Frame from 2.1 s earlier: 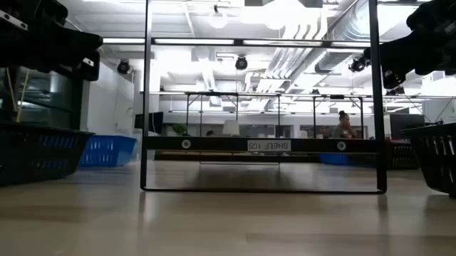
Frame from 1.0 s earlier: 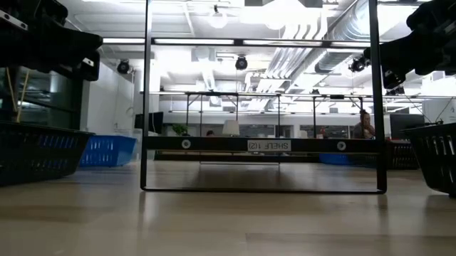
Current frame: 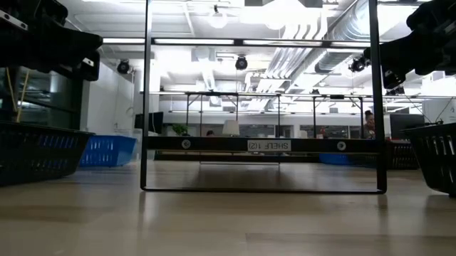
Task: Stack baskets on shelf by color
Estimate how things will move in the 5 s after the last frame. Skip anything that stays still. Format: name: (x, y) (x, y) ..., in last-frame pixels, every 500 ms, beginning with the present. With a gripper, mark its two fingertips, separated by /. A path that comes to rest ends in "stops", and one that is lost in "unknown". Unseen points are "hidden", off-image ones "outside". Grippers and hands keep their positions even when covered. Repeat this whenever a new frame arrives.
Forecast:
black plastic basket: (386, 154) (386, 154) (386, 154) (386, 154) (386, 154) (386, 154) (386, 154) (374, 137) (309, 58) (269, 74) (262, 97)
robot's right gripper: (365, 54)/(365, 54) (365, 54)/(365, 54) (369, 8)/(369, 8) (349, 10)/(349, 15) (339, 89)/(359, 96) (344, 139)/(364, 137) (350, 153)/(361, 150) (353, 136)/(354, 136) (292, 30)/(292, 30) (249, 54)/(249, 54) (242, 78)/(242, 78)

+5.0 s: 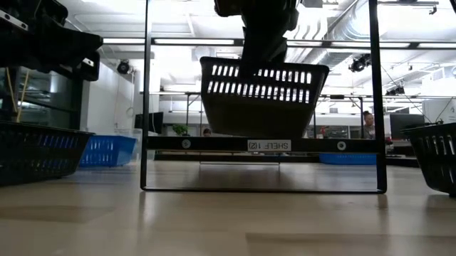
black plastic basket: (262, 97) (268, 103) (264, 110) (264, 110) (264, 110) (264, 110) (266, 109) (268, 108) stops
robot's right gripper: (242, 78)/(242, 78) (246, 68)/(247, 76) (253, 55)/(254, 64) (249, 100)/(249, 101) (239, 116)/(239, 116) (230, 118)/(230, 118) (220, 107)/(220, 107) (218, 102)/(218, 102) (269, 48)/(269, 48) (436, 1)/(433, 10) outside/(448, 125)

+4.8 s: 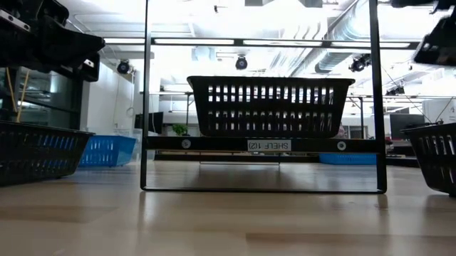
black plastic basket: (439, 158) (439, 158) (434, 87) (430, 17) hidden hidden hidden hidden (332, 4) (337, 7) (340, 11)
robot's right gripper: outside outside/(451, 153) outside outside outside outside outside outside outside outside outside

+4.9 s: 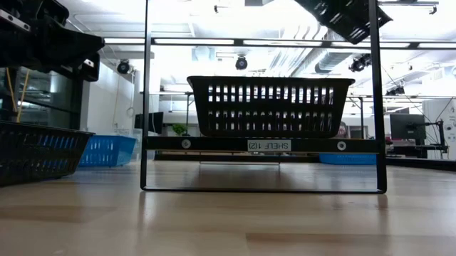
black plastic basket: (270, 107) (270, 107) (270, 107) (271, 107) (275, 107) (278, 105) (286, 107) stops
black plastic basket: (342, 10) (333, 14) (323, 17) (315, 23) (315, 33) (325, 36) (286, 47) (282, 57) (277, 66) (274, 72) (274, 72)
robot's left gripper: (102, 41)/(102, 41) (102, 41)/(102, 41) (102, 41)/(102, 41) (102, 41)/(102, 41) (102, 41)/(102, 41) (102, 41)/(102, 41) (102, 41)/(102, 41) (102, 41)/(102, 41) (102, 41)/(102, 41) (102, 41)/(102, 41) (102, 20)/(101, 19)
robot's right gripper: outside outside outside outside outside outside outside outside outside/(312, 14) (325, 6)/(326, 26) (287, 18)/(294, 38)

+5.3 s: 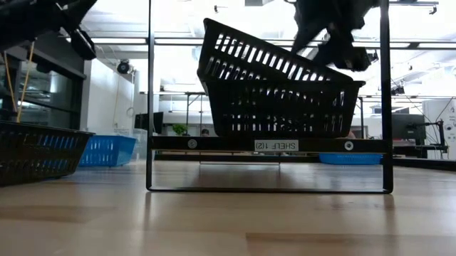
black plastic basket: (284, 110) (284, 110) (284, 110) (278, 109) (270, 108) (269, 107) (269, 107) (269, 107) (291, 109) stops
black plastic basket: (274, 72) (274, 72) (274, 72) (267, 72) (259, 72) (265, 54) (278, 41) (286, 45) (292, 94) stops
robot's left gripper: outside (143, 1)/(143, 0) (156, 16)/(156, 16) (157, 21)/(157, 20) (157, 21)/(157, 20) (157, 21)/(157, 21) (157, 21)/(157, 21) stops
robot's right gripper: (291, 61)/(302, 78) (298, 75)/(309, 89) (293, 77)/(295, 86) (283, 97)/(284, 103) (282, 96)/(282, 97) (282, 77)/(282, 77) (309, 62)/(309, 62) (308, 68)/(308, 68) (309, 67)/(309, 68) (309, 58)/(307, 71) (296, 42)/(295, 57)

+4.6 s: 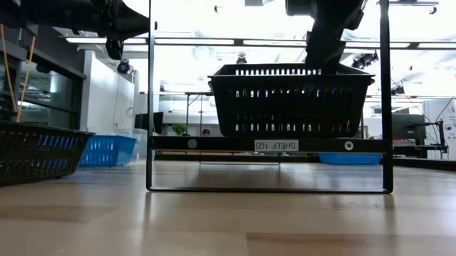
robot's left gripper: (157, 24)/(157, 24) (157, 24)/(157, 24) (157, 25)/(157, 24) (157, 30)/(157, 30) (156, 31)/(156, 31) (157, 32)/(157, 32) (157, 33)/(157, 33) (156, 35)/(156, 35) (157, 31)/(157, 30) (122, 71)/(111, 57) (96, 132)/(71, 126)
robot's right gripper: (306, 55)/(304, 70) (288, 35)/(287, 48) (261, 46)/(261, 46) (267, 69)/(267, 69) (286, 100)/(286, 100) (260, 112)/(260, 112) (246, 103)/(246, 103) (240, 92)/(240, 92) (267, 61)/(267, 61) (290, 52)/(290, 52) (292, 53)/(292, 53)

